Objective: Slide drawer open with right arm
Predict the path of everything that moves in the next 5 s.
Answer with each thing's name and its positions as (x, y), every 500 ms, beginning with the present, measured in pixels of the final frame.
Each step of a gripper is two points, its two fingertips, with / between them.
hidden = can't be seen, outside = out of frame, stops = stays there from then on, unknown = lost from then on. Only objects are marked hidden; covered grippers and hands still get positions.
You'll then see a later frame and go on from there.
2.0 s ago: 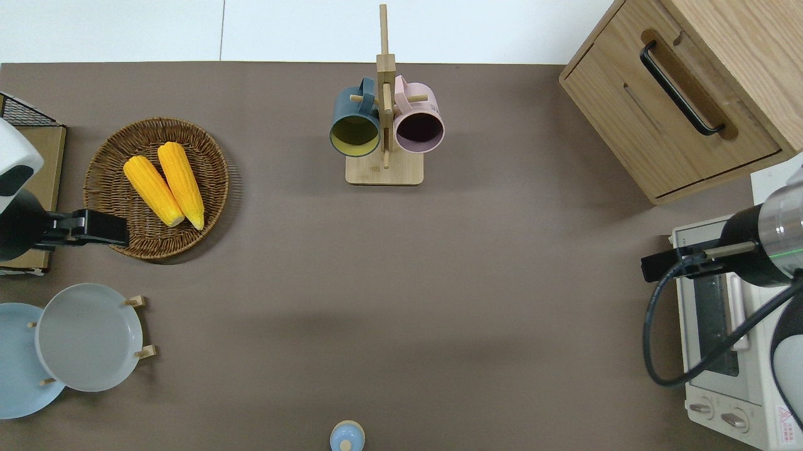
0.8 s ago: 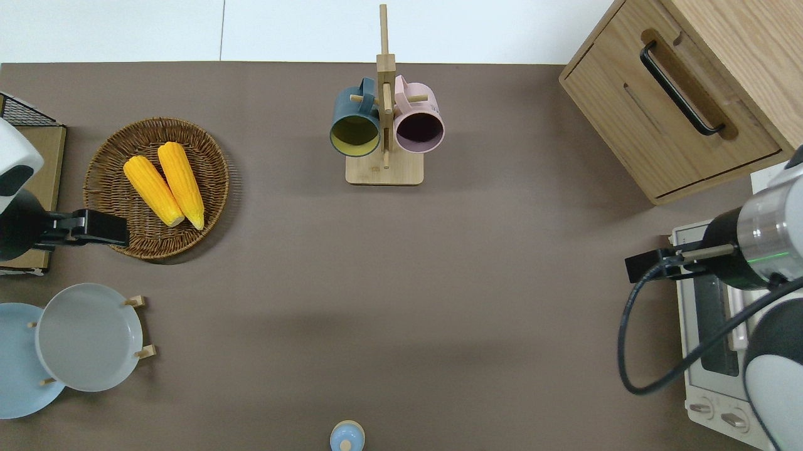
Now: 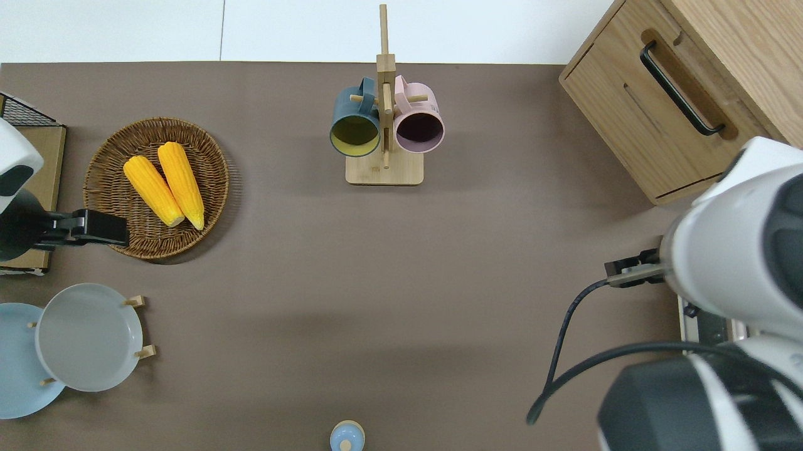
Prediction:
robot's right gripper: (721, 251)/(638, 269) (707, 240)/(626, 263) (689, 224)/(617, 247) (676, 223)/(613, 240) (660, 219)/(608, 226) (649, 200)/(607, 214) (642, 178)/(608, 201) (641, 151)/(611, 180) (655, 131)/(625, 162) (682, 103)/(651, 137) (703, 86)/(671, 121)

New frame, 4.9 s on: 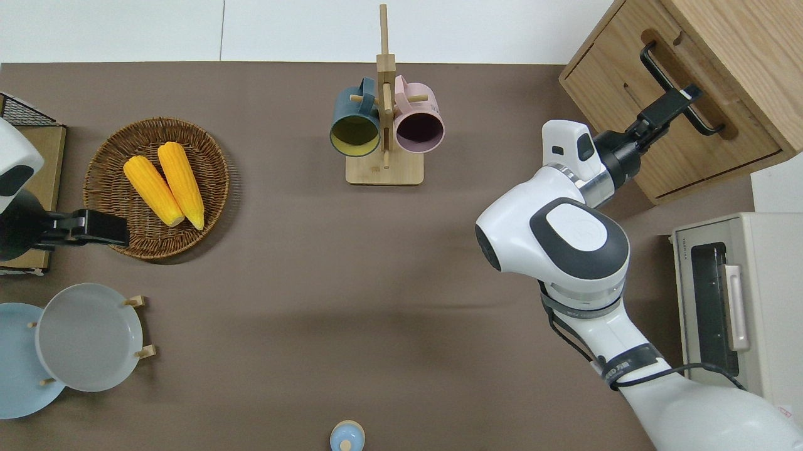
wooden drawer with black handle: (762, 40) (762, 40) (762, 40) (762, 40) (757, 43) (751, 47) (744, 52) (721, 67) (698, 82) (677, 97) (658, 110)
small green carton: hidden hidden hidden hidden hidden hidden (714, 91) (692, 105) (671, 119) (652, 132) (635, 146)
robot's right gripper: (700, 87)/(669, 123) (706, 85)/(671, 116) (708, 82)/(675, 110) (709, 81)/(687, 100) (699, 88)/(691, 93) (697, 89)/(690, 94) (683, 99)/(676, 104) (658, 116)/(652, 121) (632, 136)/(625, 140) (611, 151)/(605, 155) (592, 166)/(586, 170)

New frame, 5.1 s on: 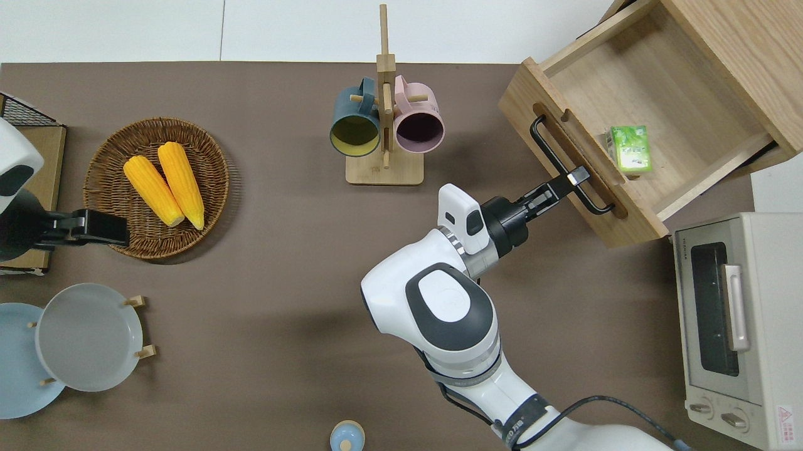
wooden drawer with black handle: (654, 114) (635, 129) (632, 132) stops
small green carton: (630, 149) (612, 164) (609, 167) stops
robot's right gripper: (587, 170)/(582, 174) (568, 188)/(562, 191) (563, 194)/(558, 197) (564, 196)/(557, 201) (570, 201)/(549, 215) (564, 202)/(539, 219) (545, 211)/(523, 227) (531, 233)/(507, 250) (515, 254)/(475, 274) (565, 256)/(504, 281) (638, 260)/(566, 285)

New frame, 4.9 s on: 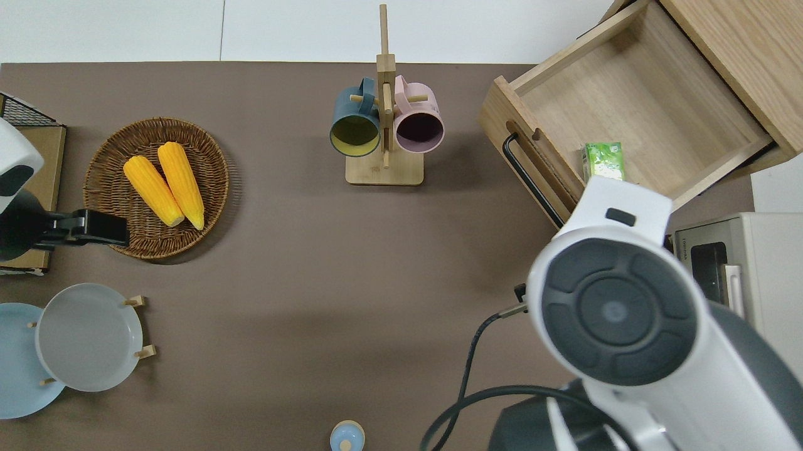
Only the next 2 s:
robot's right gripper: (618, 259)/(549, 285) (666, 269)/(596, 289) (705, 275)/(640, 288) (684, 256)/(625, 267) (689, 218)/(629, 225)

